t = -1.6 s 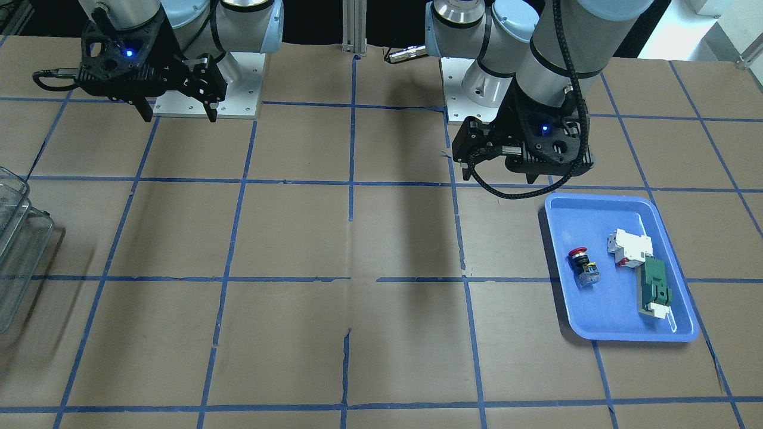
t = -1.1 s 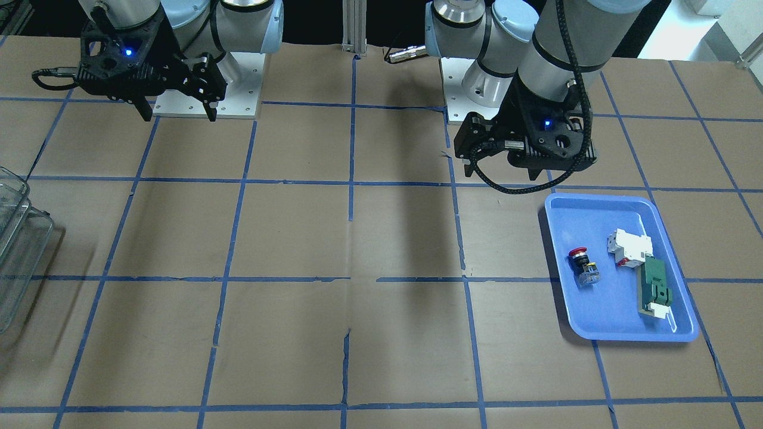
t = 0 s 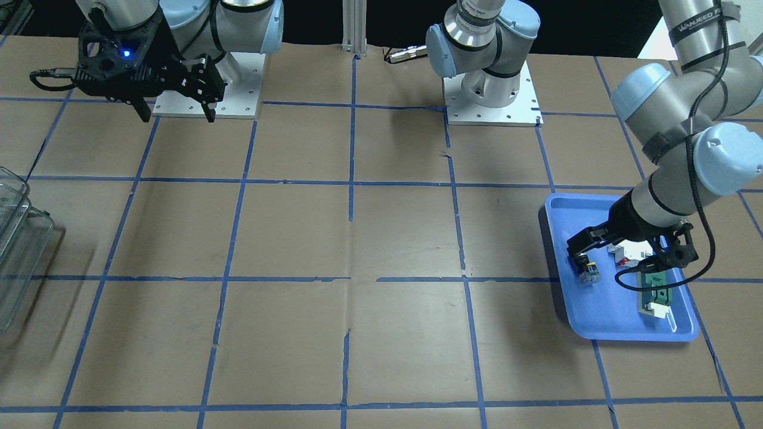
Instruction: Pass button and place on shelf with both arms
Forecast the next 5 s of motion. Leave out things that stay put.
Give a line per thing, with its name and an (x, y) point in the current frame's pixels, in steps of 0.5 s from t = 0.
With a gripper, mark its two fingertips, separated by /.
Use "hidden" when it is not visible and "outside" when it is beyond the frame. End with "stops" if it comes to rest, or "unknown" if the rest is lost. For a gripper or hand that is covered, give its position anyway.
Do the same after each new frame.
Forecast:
robot's left gripper: (609, 241)/(571, 253) (604, 249)/(569, 260) (596, 251)/(567, 261) (586, 254)/(572, 257) (583, 257)/(575, 256) (556, 261)/(555, 260) (584, 256)/(580, 255) (598, 257)/(572, 257) (592, 258)/(568, 259) (587, 257)/(574, 257) (593, 258)/(579, 256)
robot's right gripper: (210, 120)/(151, 119) (209, 120)/(150, 119) (210, 119)/(150, 119) (208, 119)/(148, 119) (201, 122)/(141, 119) (172, 126)/(113, 120) (171, 115)/(112, 109) (184, 113)/(127, 109) (191, 114)/(136, 111) stops

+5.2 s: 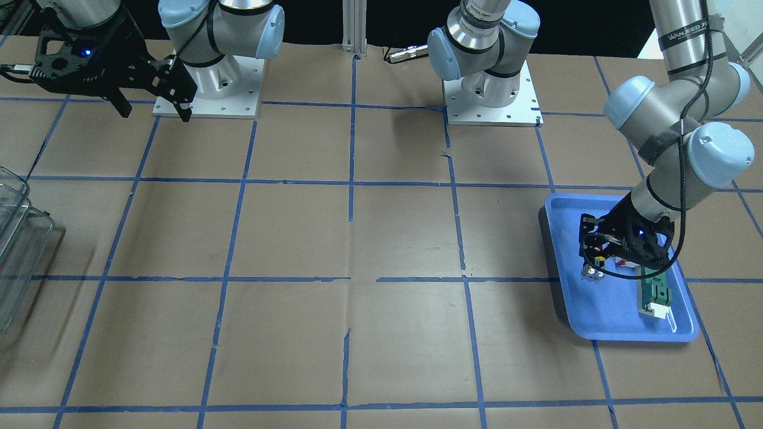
red-capped push button: (594, 266) (538, 257) (483, 249) (427, 241) (345, 218) (294, 202) (278, 196) (271, 191) (263, 192) (256, 194) (253, 193)
robot's left gripper: (594, 259)/(580, 253) (563, 258)/(551, 245) (516, 267)/(510, 251) (427, 253)/(426, 237) (354, 236)/(357, 220) (304, 223)/(308, 208) (283, 216)/(288, 201) (281, 214)/(286, 200) (273, 212)/(277, 197) (269, 216)/(271, 200) (265, 215)/(267, 199)
robot's right gripper: (186, 119)/(131, 114) (180, 129)/(134, 117) (189, 138)/(153, 121) (197, 157)/(179, 133) (183, 166)/(185, 133) (196, 178)/(205, 138) (202, 189)/(215, 146) (206, 197)/(219, 152) (209, 206)/(223, 159) (215, 212)/(229, 163) (223, 211)/(237, 162)

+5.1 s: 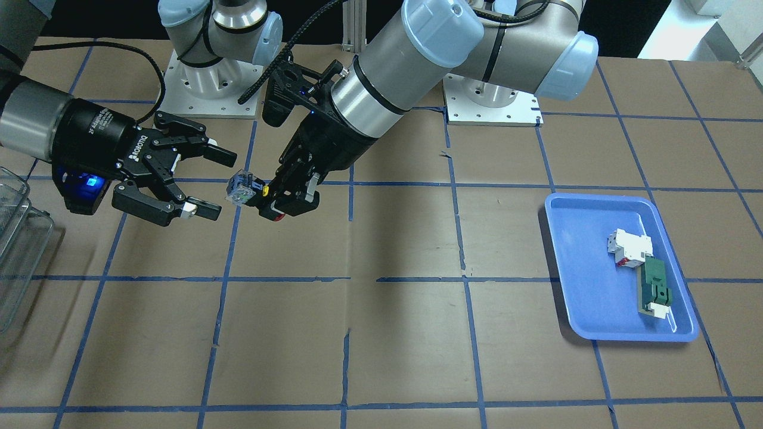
red-capped push button: (253, 193) (252, 191) (252, 192) (253, 192) (254, 194) (255, 197) (230, 196) (181, 193) (132, 189) hidden hidden
robot's left gripper: (265, 215)/(267, 198) (264, 214)/(266, 197) (264, 213)/(266, 196) (265, 214)/(267, 197) (266, 214)/(268, 198) (266, 217)/(270, 190) (273, 215)/(278, 169) (337, 208)/(330, 160) (452, 205)/(420, 162) (507, 181)/(456, 157) (528, 162)/(473, 157)
robot's right gripper: (225, 211)/(240, 162) (234, 218)/(247, 167) (236, 219)/(248, 169) (240, 216)/(250, 174) (247, 208)/(253, 183) (248, 206)/(253, 186) (242, 209)/(247, 190) (205, 215)/(207, 199) (137, 191)/(130, 178) (19, 153)/(2, 146) outside

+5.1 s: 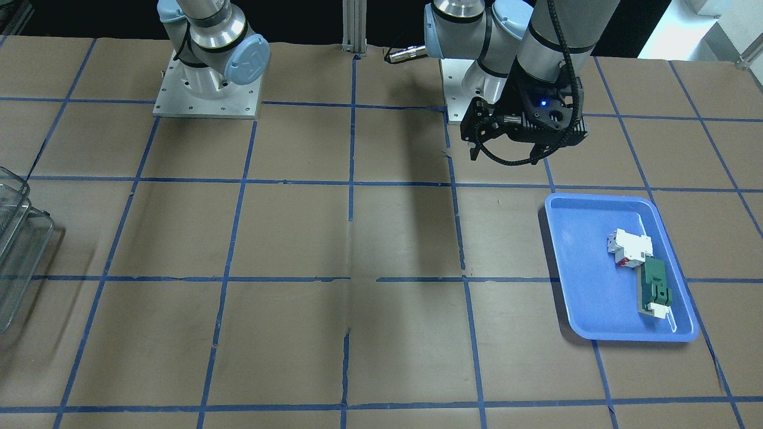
robot's left gripper: (528, 162)/(474, 158) (543, 165)/(489, 163) (545, 155)/(492, 154) (544, 152)/(492, 152) (545, 154)/(492, 154) (545, 155)/(492, 154) (547, 152)/(494, 152) (548, 151)/(494, 150) (550, 148)/(496, 147) (557, 146)/(502, 146) (560, 146)/(503, 145)
robot's right gripper: outside outside outside outside outside outside outside (51, 150)/outside (179, 120)/(120, 118) (215, 115)/(157, 112) (215, 114)/(158, 111)

